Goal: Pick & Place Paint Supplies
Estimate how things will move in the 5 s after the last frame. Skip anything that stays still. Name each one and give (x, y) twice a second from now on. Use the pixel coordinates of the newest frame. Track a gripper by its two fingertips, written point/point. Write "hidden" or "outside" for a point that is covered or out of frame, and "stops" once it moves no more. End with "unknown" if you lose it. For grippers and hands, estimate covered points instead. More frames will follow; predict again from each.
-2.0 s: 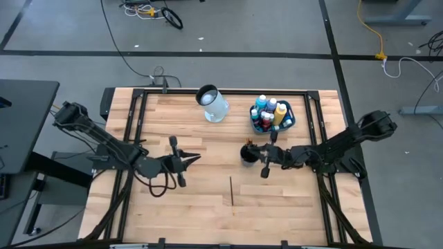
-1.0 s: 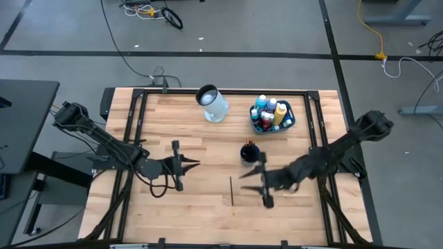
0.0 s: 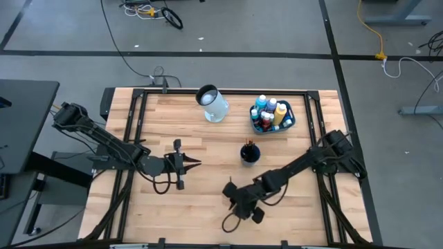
robot's right gripper: (236, 216)/(230, 210) (235, 212)/(230, 208) (234, 212)/(232, 211) (231, 214)/(230, 213) (226, 219)/(223, 216) (225, 217)/(223, 214) (224, 217)/(222, 214) (225, 218)/(222, 214) (225, 215)/(222, 212) (228, 216)/(225, 214) (225, 214)/(224, 214)

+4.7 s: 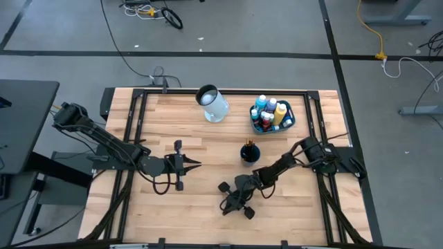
robot's left gripper: (201, 163)/(201, 165) (201, 163)/(201, 165) (201, 163)/(201, 165) (201, 166)/(201, 168) (202, 165)/(202, 167) (210, 161)/(210, 163) (218, 146)/(218, 154) (219, 139)/(219, 151) (220, 144)/(219, 156) (223, 148)/(222, 159) (224, 151)/(222, 163)
robot's right gripper: (226, 214)/(225, 213) (222, 215)/(222, 215) (224, 201)/(224, 201) (240, 163)/(240, 163) (230, 151)/(230, 151) (227, 146)/(227, 146) (222, 147)/(222, 147) (212, 143)/(212, 143) (224, 158)/(224, 158) (221, 164)/(221, 164) (215, 172)/(214, 171)

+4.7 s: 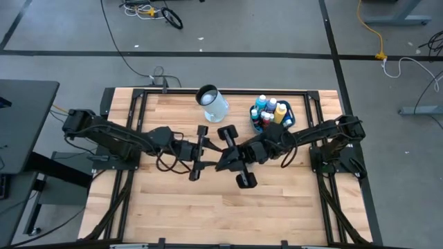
robot's left gripper: (224, 151)/(222, 163) (224, 152)/(221, 163) (225, 149)/(222, 160) (218, 149)/(214, 161) (219, 147)/(216, 159) (219, 149)/(216, 160) (219, 147)/(216, 159) (219, 146)/(216, 157) (223, 139)/(223, 148) (236, 140)/(237, 149) (228, 139)/(229, 148)
robot's right gripper: (217, 170)/(217, 170) (210, 169)/(210, 169) (210, 164)/(210, 164) (241, 151)/(241, 151) (228, 156)/(228, 156) (230, 153)/(230, 153) (245, 151)/(245, 151) (230, 154)/(230, 154) (230, 152)/(230, 152) stops

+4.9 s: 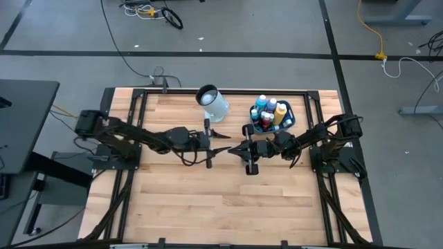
thin black paintbrush: (234, 151) (234, 151) (234, 150) (233, 150) (233, 150) (232, 149) (232, 149) (232, 149) (233, 149) (238, 149) (248, 149)
robot's left gripper: (231, 138)/(232, 147) (226, 142)/(226, 151) (226, 145)/(226, 151) (226, 147)/(226, 149) (227, 145)/(226, 147) (227, 145)/(227, 146) (226, 144)/(226, 144) (226, 145)/(226, 145) (226, 145)/(226, 145) (229, 145)/(229, 146) (232, 143)/(232, 148)
robot's right gripper: (229, 151)/(229, 151) (228, 150)/(228, 149) (228, 148)/(228, 148) (227, 149)/(227, 148) (227, 148)/(227, 148) (226, 148)/(226, 148) (226, 149)/(226, 144) (234, 144)/(234, 138) (233, 145)/(233, 139) (242, 133)/(242, 126) (242, 135)/(241, 129)

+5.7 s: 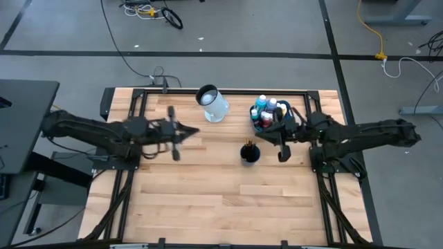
robot's left gripper: (201, 131)/(201, 131) (173, 129)/(173, 129) (163, 130)/(163, 131) (170, 138)/(170, 138) stops
robot's right gripper: (255, 135)/(255, 135) (271, 146)/(271, 146) (275, 143)/(275, 143) (279, 147)/(279, 147) (278, 144)/(278, 144) stops

